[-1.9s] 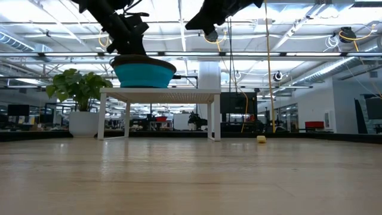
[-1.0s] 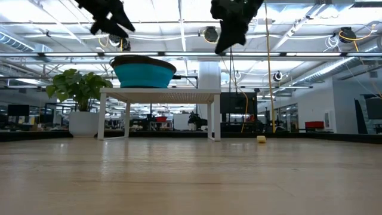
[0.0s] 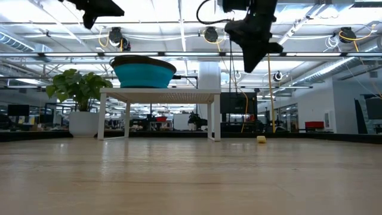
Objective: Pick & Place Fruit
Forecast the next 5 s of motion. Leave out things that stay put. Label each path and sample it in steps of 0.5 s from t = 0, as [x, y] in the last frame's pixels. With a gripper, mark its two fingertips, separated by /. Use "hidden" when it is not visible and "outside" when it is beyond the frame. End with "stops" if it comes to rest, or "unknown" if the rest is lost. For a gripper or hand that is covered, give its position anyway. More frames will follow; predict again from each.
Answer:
small yellow fruit piece: [261, 139] [261, 139] [261, 139] [261, 139] [262, 139] [267, 139] [271, 140] [273, 140] hidden hidden [219, 1]
robot's left gripper: [124, 14]/[124, 13] [106, 20]/[106, 20] [92, 15]/[92, 15] [88, 14]/[88, 13] stops
robot's right gripper: [247, 70]/[249, 71] [255, 93]/[261, 93] [256, 107]/[271, 108] [254, 126]/[274, 129] [256, 132]/[273, 136] [258, 144]/[275, 146] [267, 146]/[276, 147] [271, 139]/[275, 139] [248, 95]/[250, 97] [219, 8]/[219, 12] outside

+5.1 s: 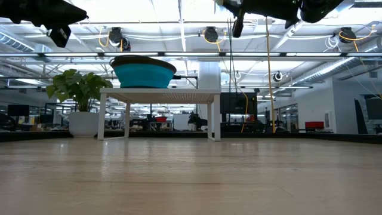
small yellow fruit piece: [219, 1] [213, 39] [205, 37] [195, 56] [195, 71] [197, 81] [198, 83] stops
robot's right gripper: outside [209, 36]/[210, 40] [203, 34]/[204, 37] [191, 53]/[194, 56] [193, 74]/[195, 76] [196, 82]/[199, 83] [194, 85]/[197, 87] stops

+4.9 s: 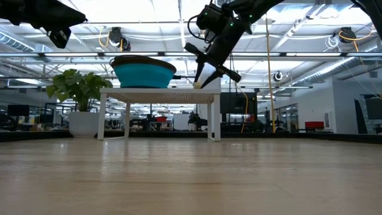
robot's right gripper: [195, 85]/[200, 88] [199, 83]/[200, 84] [201, 84]/[201, 84] [202, 82]/[202, 82] [201, 82]/[201, 82] [199, 80]/[199, 80] [203, 82]/[203, 82] [202, 81]/[202, 81] [201, 80]/[201, 80] [202, 81]/[202, 81] [201, 84]/[201, 84]

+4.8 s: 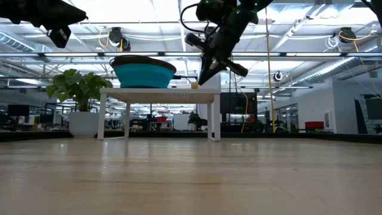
robot's left gripper: [86, 17]/[86, 16] [86, 18]/[86, 16] [85, 24]/[85, 23] [85, 25]/[84, 24] [86, 27]/[85, 26] [84, 33]/[83, 32] [88, 15]/[88, 13] [100, 37]/[99, 36] [89, 39]/[88, 38] [82, 46]/[81, 45] [82, 48]/[81, 48]
robot's right gripper: [200, 83]/[200, 83] [211, 84]/[211, 84] [224, 45]/[224, 45] [248, 44]/[248, 44] [265, 55]/[265, 55] [284, 44]/[284, 44] [284, 52]/[284, 52] [289, 58]/[289, 58] [290, 59]/[290, 59] [291, 64]/[291, 64] [292, 70]/[292, 70]

